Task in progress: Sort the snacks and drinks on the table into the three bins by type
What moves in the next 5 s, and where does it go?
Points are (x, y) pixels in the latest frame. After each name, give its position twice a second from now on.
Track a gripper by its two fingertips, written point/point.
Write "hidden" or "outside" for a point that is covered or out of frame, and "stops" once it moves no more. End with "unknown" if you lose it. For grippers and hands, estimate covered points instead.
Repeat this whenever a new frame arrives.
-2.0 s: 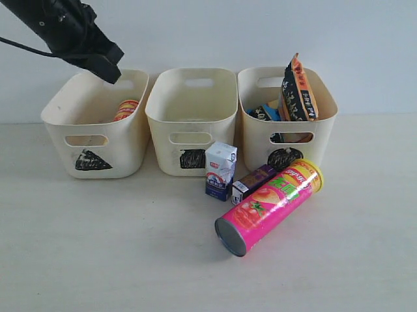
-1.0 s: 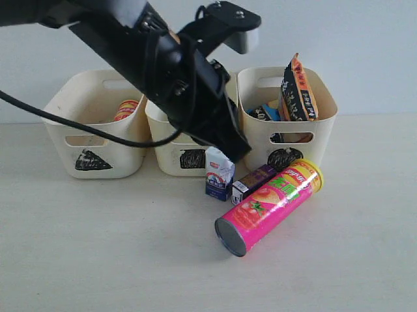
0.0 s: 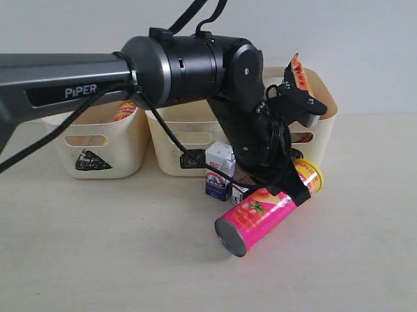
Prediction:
pink chip can: (269, 206) (269, 206) (275, 210) (289, 218) (302, 194) (251, 160) (146, 103) (77, 66) (86, 69) (94, 73) (97, 96)
robot's left gripper: (278, 189)/(281, 192) (263, 178)/(300, 221) (268, 195)/(304, 236) (272, 214)/(296, 243) (279, 193)/(305, 225) (229, 159)/(257, 190) (129, 108)/(161, 124) (62, 73)/(97, 81) (77, 63)/(108, 70) (85, 84)/(115, 91) (80, 84)/(118, 94)

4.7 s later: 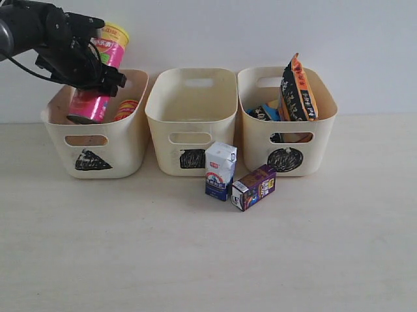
pink chip can: (98, 74) (96, 111) (96, 118) stops
robot's left gripper: (84, 85)/(115, 93) (78, 79)/(104, 87) (78, 74)/(80, 75) (107, 82)/(109, 84) (166, 120)/(167, 122) (243, 146)/(247, 151) (235, 146)/(226, 187) (248, 143)/(234, 181) (241, 145)/(228, 181) (237, 146)/(225, 181) (232, 164)/(223, 187)

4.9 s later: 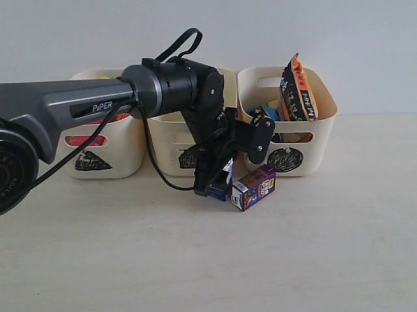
white and blue milk carton: (220, 171) (219, 170) (214, 155) (205, 101) hidden hidden (174, 132) stops
robot's left gripper: (234, 161)/(223, 189) (230, 165)/(222, 188) (224, 146)/(216, 170) (213, 87)/(207, 117) (188, 41)/(195, 69) (190, 82)/(199, 108) (184, 75)/(198, 112) (173, 79)/(174, 82) (199, 117)/(200, 119) (251, 161)/(252, 163) (250, 164)/(277, 203)

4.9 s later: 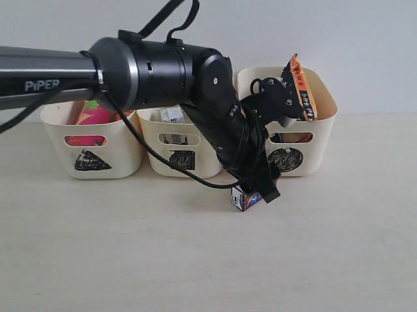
purple drink carton: (253, 187) (253, 187) (253, 187) (253, 187) (251, 190) (237, 130) (205, 67) (200, 69) hidden hidden hidden
robot's left gripper: (252, 163)/(272, 194) (258, 166)/(285, 202) (243, 166)/(269, 198) (246, 176)/(269, 204) (250, 188)/(258, 199) (276, 159)/(285, 173) (195, 55)/(207, 66) (196, 65)/(207, 73) (191, 64)/(222, 87) (182, 82)/(185, 84) (160, 95)/(162, 97)

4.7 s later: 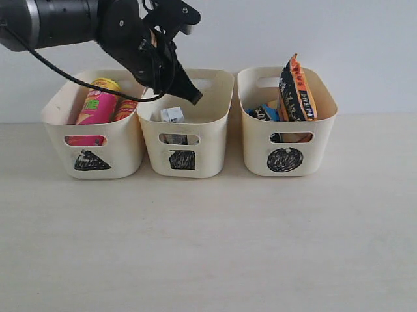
robot's left gripper: (173, 84)/(175, 86) (157, 99)/(159, 100) (153, 126)/(155, 128) (156, 121)/(158, 123) (154, 115)/(157, 117) (105, 76)/(108, 77) (38, 91)/(41, 92) (6, 141)/(9, 142) outside outside outside

